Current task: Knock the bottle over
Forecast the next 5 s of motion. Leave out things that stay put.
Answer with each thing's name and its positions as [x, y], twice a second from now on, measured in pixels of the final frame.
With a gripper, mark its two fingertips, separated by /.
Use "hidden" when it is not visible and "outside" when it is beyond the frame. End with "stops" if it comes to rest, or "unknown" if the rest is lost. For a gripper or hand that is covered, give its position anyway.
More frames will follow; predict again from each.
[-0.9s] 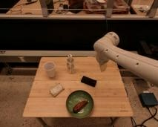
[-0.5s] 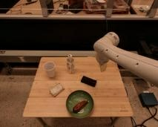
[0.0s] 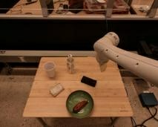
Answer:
robot's right gripper: [101, 71]/[95, 57] [101, 71]/[95, 57] [101, 71]/[95, 57] [101, 70]/[95, 57] [101, 70]/[95, 57] [103, 70]/[96, 55] [97, 59]/[94, 51] [103, 51]/[103, 49] [93, 49]/[93, 48] [90, 48]/[90, 47] [83, 53]/[83, 52]

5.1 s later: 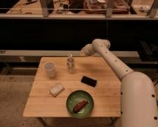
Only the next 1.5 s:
clear bottle with white cap: [71, 64] [71, 64] [70, 64] [64, 72]
robot's right gripper: [81, 54]/[81, 53] [77, 53]/[77, 52] [72, 56]/[72, 55] [61, 66]/[61, 65]

